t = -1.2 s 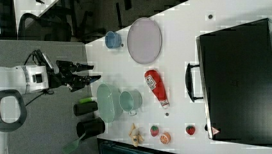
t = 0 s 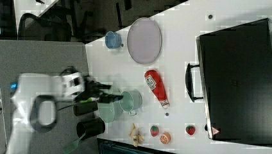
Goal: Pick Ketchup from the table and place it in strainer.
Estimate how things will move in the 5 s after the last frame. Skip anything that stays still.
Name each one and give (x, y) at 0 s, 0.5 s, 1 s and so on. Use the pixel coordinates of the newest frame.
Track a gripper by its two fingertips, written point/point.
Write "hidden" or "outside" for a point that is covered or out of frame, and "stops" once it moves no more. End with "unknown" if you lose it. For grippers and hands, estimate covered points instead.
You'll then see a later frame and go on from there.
red ketchup bottle: (156, 87) (156, 87) (156, 87) (155, 86) (154, 85) (148, 84) (121, 86) (94, 88) (86, 92) (89, 97) (97, 100)
black robot gripper: (123, 97)/(111, 87) (134, 86)/(127, 81) (145, 76)/(141, 76) (151, 80)/(146, 80) (157, 83)/(151, 83) (157, 86)/(150, 86) (131, 88)/(124, 88) (105, 90)/(99, 90) (97, 95)/(91, 95) (98, 101)/(94, 100) (102, 104)/(97, 102)

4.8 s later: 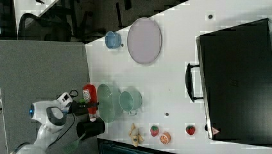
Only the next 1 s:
red ketchup bottle: (91, 100) (103, 102) (109, 106)

